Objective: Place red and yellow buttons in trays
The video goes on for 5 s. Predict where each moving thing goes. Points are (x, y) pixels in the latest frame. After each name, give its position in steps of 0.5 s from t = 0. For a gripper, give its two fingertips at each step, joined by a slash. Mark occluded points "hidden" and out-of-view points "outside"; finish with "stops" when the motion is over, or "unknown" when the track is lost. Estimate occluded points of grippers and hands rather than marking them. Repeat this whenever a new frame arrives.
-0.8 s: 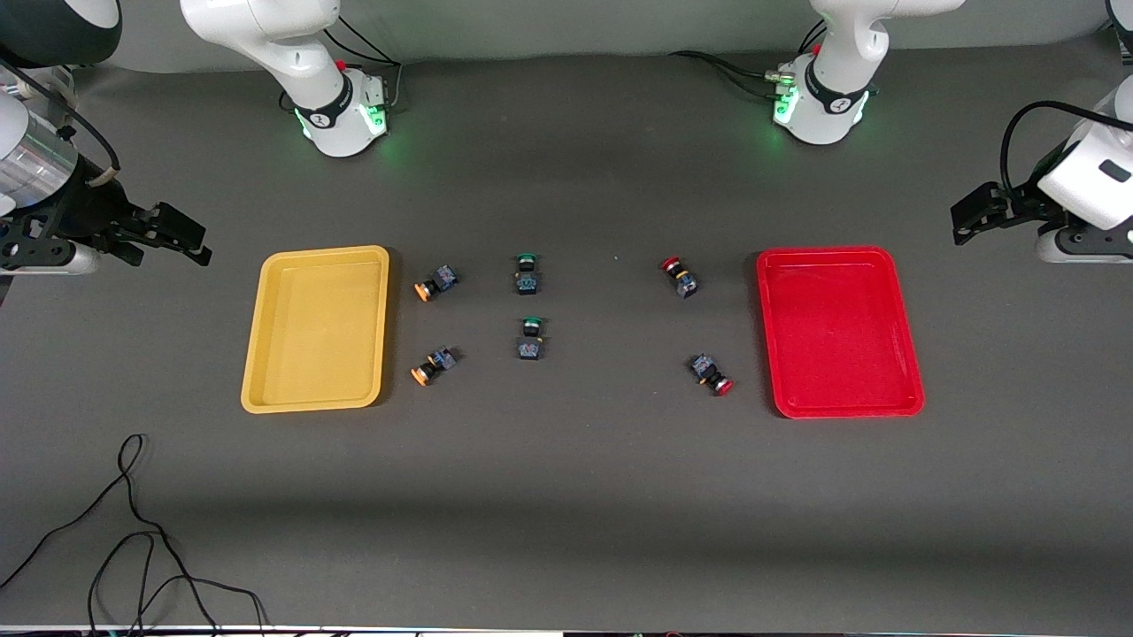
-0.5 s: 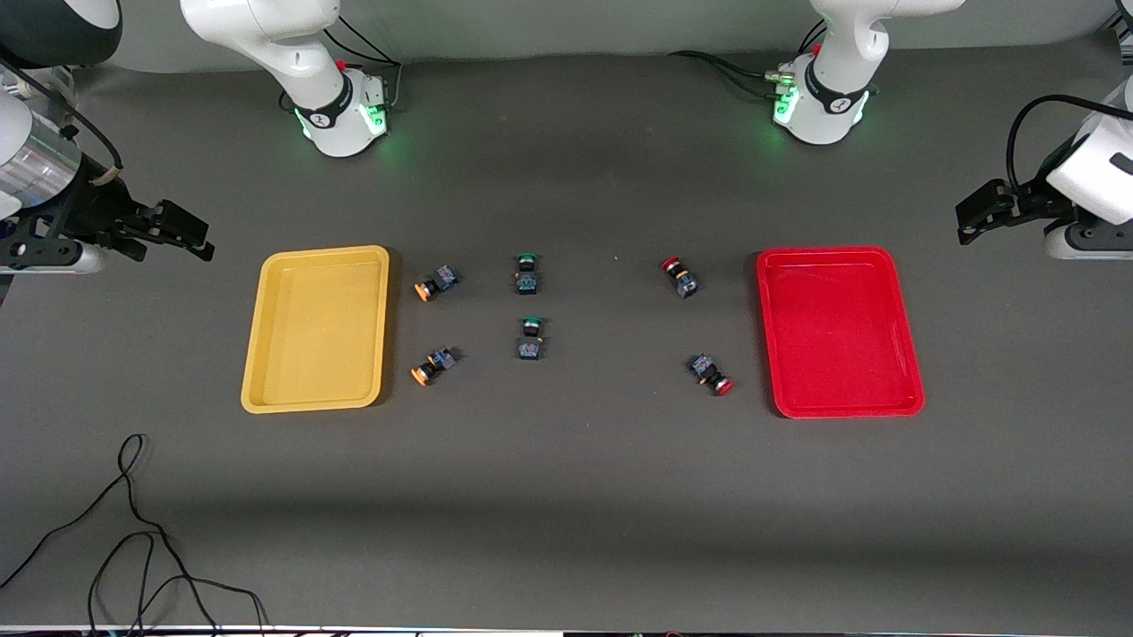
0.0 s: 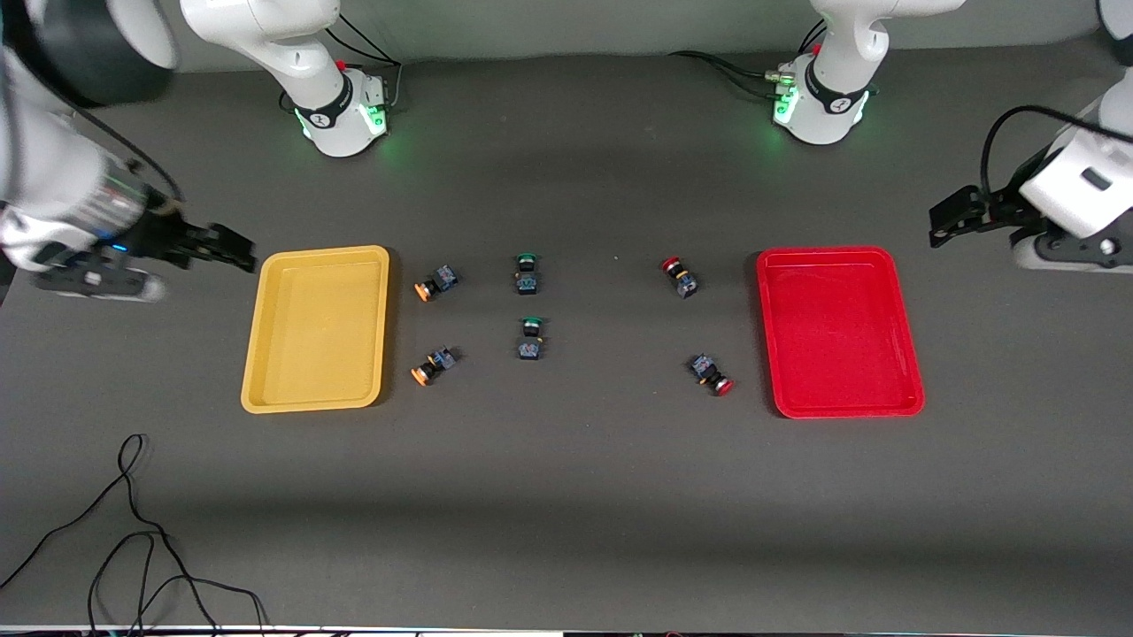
yellow push button: (436, 283) (436, 283) (436, 283) (436, 283) (436, 282) (426, 283) (349, 283) (306, 285) (320, 288) (324, 292) hidden
red push button: (680, 276) (680, 276) (680, 276) (680, 276) (680, 276) (719, 260) (834, 228) (874, 245) (832, 285) (819, 283) hidden
robot's left gripper: (935, 242)/(1009, 244) (837, 267)/(899, 274) (730, 293)/(780, 286) (667, 285)/(708, 274) (667, 288)/(686, 282) (691, 278)/(707, 273) (857, 227)/(878, 221) (867, 265)/(886, 260) (814, 298)/(830, 294) (805, 289)/(832, 282) (802, 320)/(854, 305)
robot's right gripper: (193, 263)/(253, 266) (346, 284)/(393, 304) (405, 275)/(439, 303) (422, 264)/(453, 293) (431, 270)/(450, 289) (429, 275)/(443, 289) (328, 281)/(346, 296) (301, 279)/(317, 290) (321, 283)/(336, 295) (302, 287)/(333, 310) (321, 323)/(351, 354)

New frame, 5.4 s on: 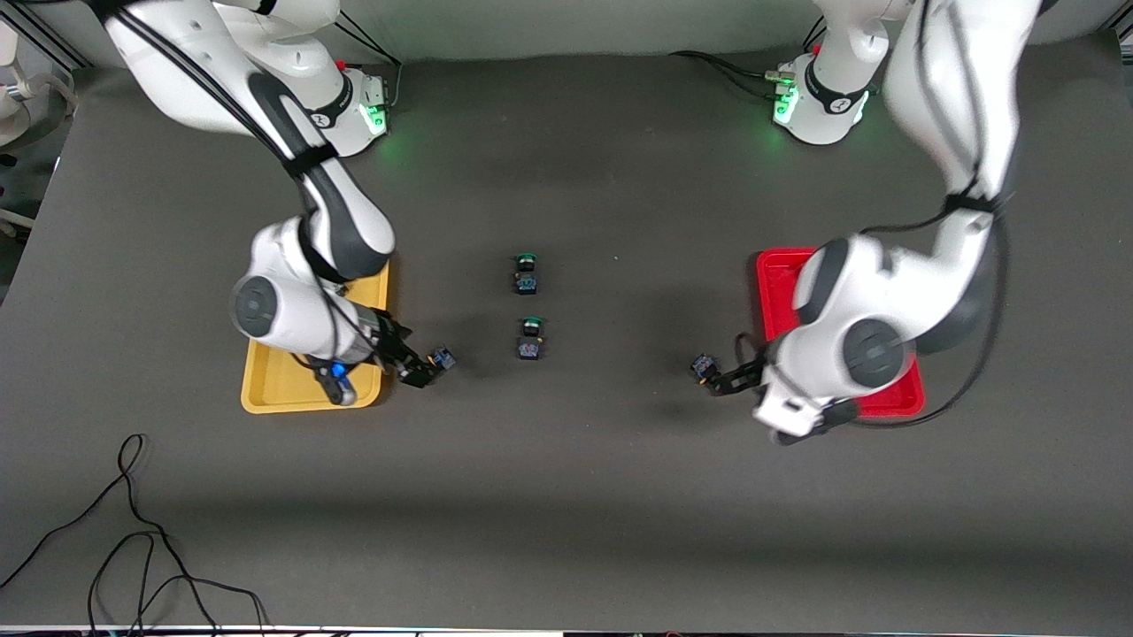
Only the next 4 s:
yellow push button: (432, 364) (432, 364) (399, 364) (364, 363) (306, 349) (301, 349) (309, 358) stops
red push button: (710, 373) (710, 373) (774, 336) (843, 296) (893, 285) (846, 333) (828, 357) stops
robot's left gripper: (727, 381)/(775, 361) (692, 388)/(733, 367) (703, 382)/(723, 372) (796, 331)/(821, 321) (890, 285)/(910, 280) (839, 339)/(856, 335) (834, 342)/(873, 333) (888, 289)/(948, 275) (924, 258)/(991, 245)
robot's right gripper: (411, 336)/(436, 373) (434, 344)/(457, 379) (439, 358)/(451, 375) (392, 357)/(403, 369) (304, 339)/(314, 349) (314, 345)/(323, 354) (312, 351)/(323, 361) (271, 346)/(300, 368) (176, 278)/(227, 286)

